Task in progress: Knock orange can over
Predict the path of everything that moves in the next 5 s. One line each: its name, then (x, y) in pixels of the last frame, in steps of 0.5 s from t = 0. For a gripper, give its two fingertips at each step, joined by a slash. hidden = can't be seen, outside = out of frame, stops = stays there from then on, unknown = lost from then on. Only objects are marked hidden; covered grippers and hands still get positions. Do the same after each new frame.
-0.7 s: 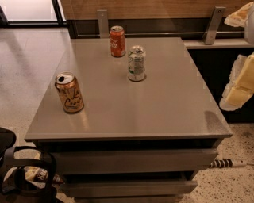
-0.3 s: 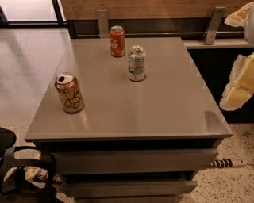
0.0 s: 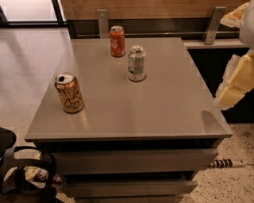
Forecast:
robot gripper: (216, 105)/(221, 21) (188, 105)/(206, 26) (160, 104)/(183, 33) (130, 104)/(158, 40) (100, 104)/(132, 46) (97, 104)/(129, 48) (88, 105)/(121, 53) (78, 108)/(111, 57) (68, 112)/(100, 62) (59, 115)/(90, 67) (56, 114)/(83, 75)

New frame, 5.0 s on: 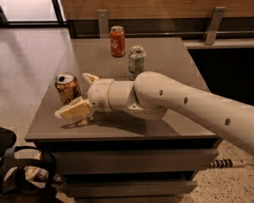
orange LaCroix can: (69, 93) (69, 92) (68, 93) (68, 92) (72, 86) (73, 81) (76, 82) (79, 86) (81, 90) (81, 94) (81, 97)
robot gripper: (56, 114)/(83, 75) (58, 105)/(73, 82) (58, 103)/(68, 85) (58, 103)/(68, 85) (61, 98)/(70, 81) (66, 95)/(74, 78) (71, 96)/(77, 79) (74, 101)/(80, 83) (77, 105)/(83, 86) (78, 109)/(83, 90) (79, 112)/(83, 93)

